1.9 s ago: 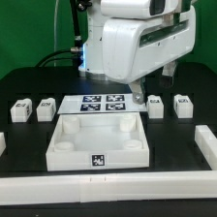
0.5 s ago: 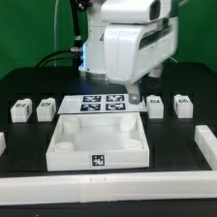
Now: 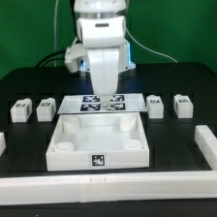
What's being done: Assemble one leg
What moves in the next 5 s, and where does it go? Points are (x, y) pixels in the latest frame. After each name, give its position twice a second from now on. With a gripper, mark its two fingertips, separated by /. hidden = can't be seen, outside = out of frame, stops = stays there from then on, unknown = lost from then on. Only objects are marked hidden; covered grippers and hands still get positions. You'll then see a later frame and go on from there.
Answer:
white square tabletop: (98, 141) (98, 141) (99, 141) (100, 141) (100, 140) (145, 149) (157, 153) (161, 155) stops
gripper: (103, 107)/(101, 93) (103, 127)/(101, 111) (102, 123)/(101, 116) (101, 120)/(101, 118) (102, 120)/(102, 119) (139, 128)/(139, 126) (152, 132)/(151, 131) (155, 134)/(154, 132) (156, 140)/(152, 127) (155, 142)/(151, 126) (154, 126)/(152, 112)

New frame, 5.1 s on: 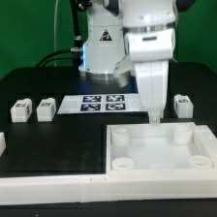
white table leg with tags: (183, 106) (183, 106) (183, 106) (183, 106) (183, 106) (183, 106) (183, 106) (185, 106) (186, 102) (186, 95) (189, 78)
gripper: (155, 117)/(155, 104) (172, 99)/(186, 89) (171, 98)/(199, 91) (174, 98)/(206, 94) (171, 100)/(202, 97) (171, 99)/(202, 97) (173, 103)/(202, 102) (178, 104)/(197, 104) (181, 104)/(194, 104) (179, 100)/(192, 99) (180, 63)/(197, 60)

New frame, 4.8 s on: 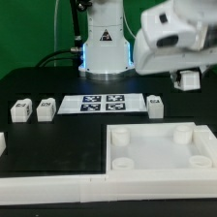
white table leg with tags: (188, 80) (192, 76) (196, 71) (196, 73) (199, 97) (200, 123) (202, 129) (205, 133) (205, 138) stops
gripper: (179, 78)/(194, 76) (182, 61)/(199, 59) (187, 49)/(207, 47) (185, 61)/(205, 59) (193, 84)/(214, 81) (188, 114)/(208, 111) (191, 121)/(210, 118) (194, 123)/(213, 119) (193, 131)/(212, 127) (193, 131)/(212, 127) (181, 134)/outside

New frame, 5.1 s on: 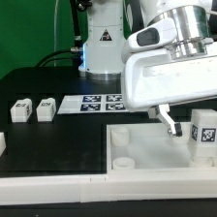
gripper: (181, 134)/outside (180, 135)/outside (177, 127)/outside (183, 131)/outside (182, 135)/outside (189, 132)/(211, 130) (187, 132)/(203, 138) (187, 131)/(197, 139) (187, 126)/outside (181, 134)/outside (189, 133)/outside

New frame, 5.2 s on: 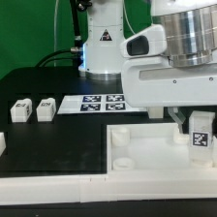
gripper: (191, 132)/(213, 133) (197, 129)/(208, 136) (193, 128)/(214, 138) (182, 131)/outside (181, 134)/outside (188, 132)/(209, 133) (193, 129)/(201, 137) (187, 126)/(215, 140) (181, 133)/outside (188, 135)/(215, 133) (193, 131)/(211, 137)

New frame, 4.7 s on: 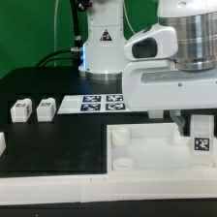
gripper: (191, 134)/(212, 134) (197, 129)/(210, 138) (195, 126)/(211, 142) (183, 129)/outside (187, 134)/outside (195, 133)/outside (194, 132)/(209, 139) (203, 130)/(210, 140) (189, 130)/outside (179, 137)/outside (187, 136)/outside

